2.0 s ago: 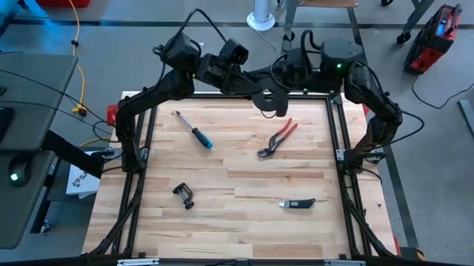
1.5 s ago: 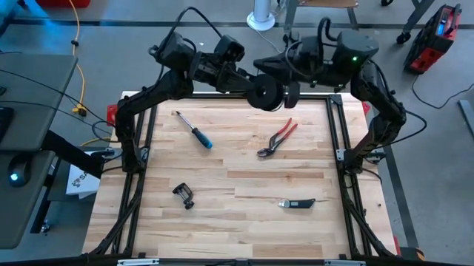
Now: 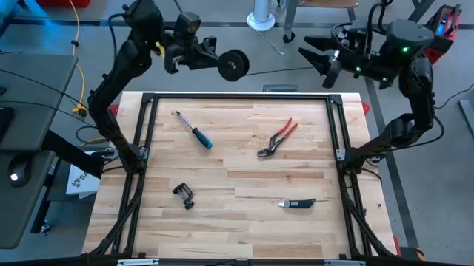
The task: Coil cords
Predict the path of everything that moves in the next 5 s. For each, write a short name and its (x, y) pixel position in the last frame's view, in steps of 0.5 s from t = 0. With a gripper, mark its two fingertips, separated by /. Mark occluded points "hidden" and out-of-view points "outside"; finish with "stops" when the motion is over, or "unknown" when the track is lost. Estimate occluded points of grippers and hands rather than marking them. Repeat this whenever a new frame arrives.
black cord spool: (233, 65) (214, 66) (207, 64) (206, 63) (205, 60) (203, 59) (202, 58) (202, 56) (202, 53) stops
thin black cord: (280, 71) (242, 88) (232, 91) (230, 88) (221, 96) (218, 95) (213, 93) (215, 92) (221, 93) (218, 90) (217, 90)
robot's left gripper: (223, 65)/(223, 65) (203, 70)/(203, 70) (200, 69)/(200, 69) (198, 69)/(198, 69) (197, 66)/(197, 66) (195, 66)/(195, 66) (195, 63)/(195, 63) (194, 62)/(194, 62) (194, 60)/(194, 61) stops
robot's right gripper: (299, 49)/(304, 39) (293, 79)/(296, 66) (250, 101)/(253, 87) (225, 95)/(227, 82) (212, 103)/(212, 90) (210, 100)/(211, 87) (206, 102)/(207, 92) (227, 120)/(228, 109) (232, 103)/(233, 94) (219, 90)/(221, 82) (218, 87)/(220, 80)

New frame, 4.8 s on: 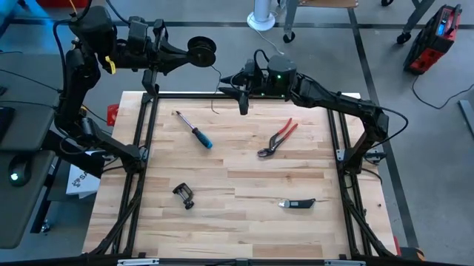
black cord spool: (201, 52) (201, 52) (201, 47) (208, 76) (215, 105) (225, 101) (214, 79) (211, 80) (210, 82) stops
thin black cord: (216, 89) (218, 91) (216, 94) (226, 106) (236, 118) (227, 117) (240, 94) (230, 102) (227, 110) (225, 117) (219, 123)
robot's left gripper: (194, 58)/(194, 58) (194, 57)/(194, 57) (193, 53)/(193, 54) (188, 69)/(188, 69) (209, 102)/(209, 102) (221, 102)/(221, 102) (204, 81)/(204, 81) (202, 84)/(202, 84) (202, 88)/(202, 88) stops
robot's right gripper: (219, 89)/(221, 81) (218, 88)/(220, 81) (217, 91)/(217, 91) (239, 109)/(239, 109) (259, 104)/(259, 104) (260, 110)/(260, 110) (239, 114)/(242, 101) (217, 114)/(221, 102) (220, 120)/(223, 107) (226, 105)/(231, 95) (218, 118)/(220, 107)

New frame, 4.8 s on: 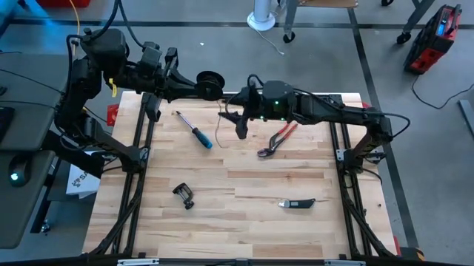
black cord spool: (210, 86) (210, 85) (210, 85) (210, 84) (215, 97) (220, 114) (229, 121) (246, 116) (258, 112) (245, 100) (238, 96)
thin black cord: (218, 123) (220, 121) (222, 119) (223, 115) (231, 117) (239, 120) (243, 122) (238, 122) (232, 121) (223, 112) (213, 115)
robot's left gripper: (201, 89)/(201, 89) (201, 89)/(201, 89) (201, 89)/(201, 89) (201, 89)/(201, 89) (193, 76)/(193, 76) (202, 106)/(202, 106) (226, 127)/(226, 127) (246, 126)/(246, 126) (248, 109)/(248, 109) (231, 98)/(231, 98) (222, 96)/(222, 96)
robot's right gripper: (219, 111)/(223, 101) (220, 117)/(222, 108) (219, 117)/(221, 110) (220, 115)/(221, 113) (229, 120)/(229, 120) (248, 115)/(248, 115) (249, 110)/(249, 110) (245, 111)/(245, 111) (244, 103)/(244, 103) (243, 86)/(243, 86) (225, 95)/(225, 95)

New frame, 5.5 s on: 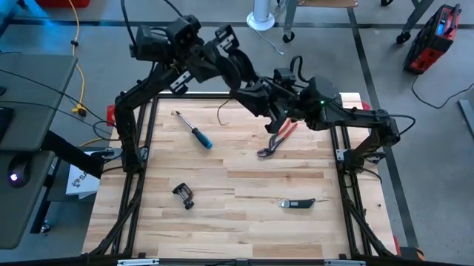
black cord spool: (235, 70) (217, 55) (209, 49) (212, 46) (218, 49) (219, 52) (220, 50) (220, 46) (222, 49) (224, 65) (231, 88)
thin black cord: (223, 106) (224, 73) (218, 71) (219, 73) (222, 76) (224, 78) (224, 78) (224, 79) (230, 80) (244, 84) (253, 89)
robot's left gripper: (218, 68)/(217, 68) (202, 54)/(202, 54) (192, 53)/(192, 53) (202, 49)/(202, 49) (204, 53)/(204, 53) (205, 56)/(205, 56) (206, 55)/(206, 55) (206, 54)/(206, 54) (209, 37)/(209, 37) (216, 59)/(216, 59) (219, 89)/(219, 89)
robot's right gripper: (225, 100)/(225, 100) (225, 109)/(223, 103) (228, 103)/(229, 93) (228, 93)/(231, 82) (223, 92)/(226, 82) (228, 95)/(231, 85) (225, 85)/(229, 75) (226, 82)/(228, 77) (234, 95)/(234, 95) (256, 89)/(256, 89) (262, 81)/(262, 81)

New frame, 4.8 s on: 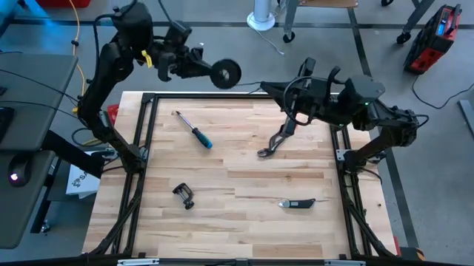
black cord spool: (225, 74) (241, 109) (255, 108) (257, 99) (247, 83) (244, 73) (241, 71) (237, 70) (228, 65) (218, 58) (217, 58)
thin black cord: (252, 86) (256, 93) (256, 92) (259, 113) (252, 107) (248, 100) (247, 104) (245, 109) (238, 106) (234, 98) (233, 96)
robot's left gripper: (216, 73)/(216, 73) (231, 108)/(231, 108) (244, 109)/(244, 109) (244, 101)/(244, 101) (233, 86)/(233, 86) (232, 73)/(232, 73) (234, 75)/(234, 75) (227, 73)/(227, 73) (219, 67)/(219, 67) (206, 63)/(206, 63) (206, 62)/(206, 62)
robot's right gripper: (261, 84)/(261, 84) (259, 83)/(259, 83) (251, 89)/(251, 89) (240, 93)/(241, 83) (242, 91)/(243, 84) (253, 98)/(254, 91) (258, 110)/(257, 103) (261, 123)/(259, 116) (261, 125)/(259, 119) (257, 110)/(258, 104) (254, 114)/(255, 107)

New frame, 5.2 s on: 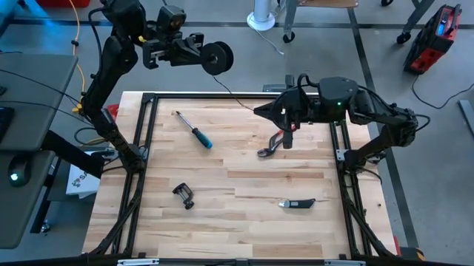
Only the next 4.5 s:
black cord spool: (217, 58) (218, 62) (224, 85) (239, 108) (246, 110) (248, 105) (243, 84) (236, 71) (215, 61) (210, 101)
thin black cord: (233, 95) (240, 95) (259, 89) (257, 86) (258, 82) (256, 81) (249, 78) (241, 72) (229, 71) (225, 118)
robot's left gripper: (207, 62)/(207, 62) (209, 65)/(209, 65) (215, 88)/(215, 88) (232, 109)/(232, 109) (237, 110)/(237, 110) (235, 106)/(235, 106) (234, 87)/(234, 87) (222, 72)/(222, 72) (204, 65)/(203, 65) (194, 99)/(194, 99)
robot's right gripper: (255, 112)/(255, 110) (265, 109)/(265, 109) (282, 86)/(282, 86) (263, 79)/(263, 79) (272, 67)/(272, 67) (255, 72)/(255, 72) (236, 87)/(236, 87) (226, 79)/(226, 79) (233, 72)/(233, 72) (232, 81)/(232, 81)

